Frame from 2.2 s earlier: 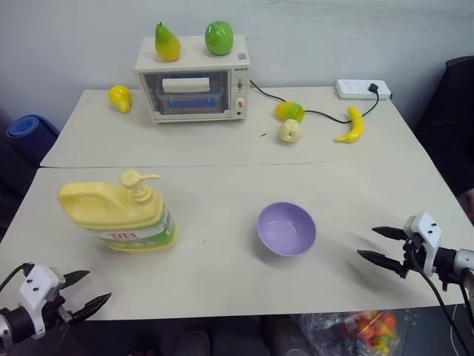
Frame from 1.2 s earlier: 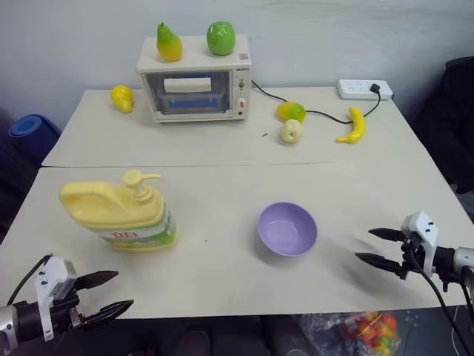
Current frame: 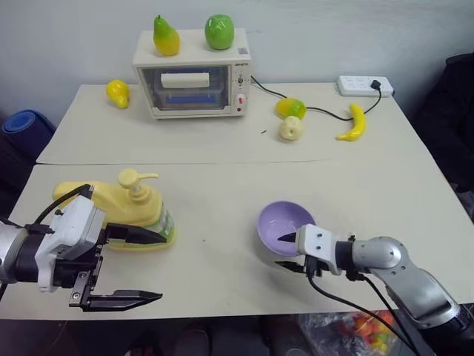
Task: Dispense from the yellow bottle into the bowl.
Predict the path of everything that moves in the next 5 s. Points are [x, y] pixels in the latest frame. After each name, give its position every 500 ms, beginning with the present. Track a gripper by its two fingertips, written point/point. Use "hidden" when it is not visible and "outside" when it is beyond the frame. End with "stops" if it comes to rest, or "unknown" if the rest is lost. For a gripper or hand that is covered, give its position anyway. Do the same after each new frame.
purple bowl: [287, 229] [288, 227] [289, 226] [282, 214] [242, 205] [201, 195] [191, 174] [186, 170] [185, 171] [184, 173] [177, 177]
yellow pump bottle: [121, 213] [121, 213] [121, 213] [117, 213] [113, 214] [110, 215] stops
left gripper: [167, 240]/[163, 295] [170, 239]/[165, 293] [173, 236]/[168, 291] [160, 182]/[159, 241] [123, 151]/[124, 205] [93, 136]/[95, 184] [111, 151]/[111, 198] [118, 152]/[119, 180] [117, 172]/[117, 176] stops
right gripper: [277, 240]/[274, 262] [277, 244]/[274, 256] [278, 246]/[275, 252] [278, 239]/[276, 246] [245, 230]/[245, 238] [208, 218]/[209, 228] [189, 191]/[187, 202] [183, 187]/[180, 199] [183, 189]/[182, 202] [183, 194]/[182, 206] [178, 202]/[178, 214]

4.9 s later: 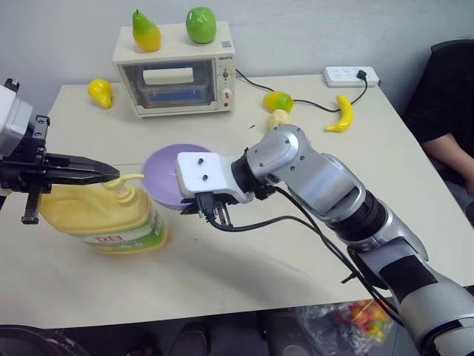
purple bowl: [180, 177] [175, 177] [173, 178] [171, 179] [172, 180] [172, 181] [173, 183] [173, 184] [185, 184] [253, 188] [310, 194]
left gripper: [120, 172]/[120, 176] [120, 176]/[120, 180] [120, 180]/[120, 184] [118, 180]/[117, 185] [110, 177]/[110, 181] [106, 176]/[106, 180] [110, 175]/[110, 179] [112, 172]/[112, 177] [106, 138]/[105, 148] [94, 172]/[92, 207] [83, 197]/[85, 252]
right gripper: [180, 202]/[180, 214] [177, 203]/[177, 215] [176, 204]/[177, 216] [174, 206]/[175, 218] [175, 207]/[175, 219] [175, 208]/[176, 220] [176, 209]/[177, 221] [176, 210]/[176, 222] [187, 209]/[188, 221] [248, 207]/[246, 215] [300, 203]/[295, 218]

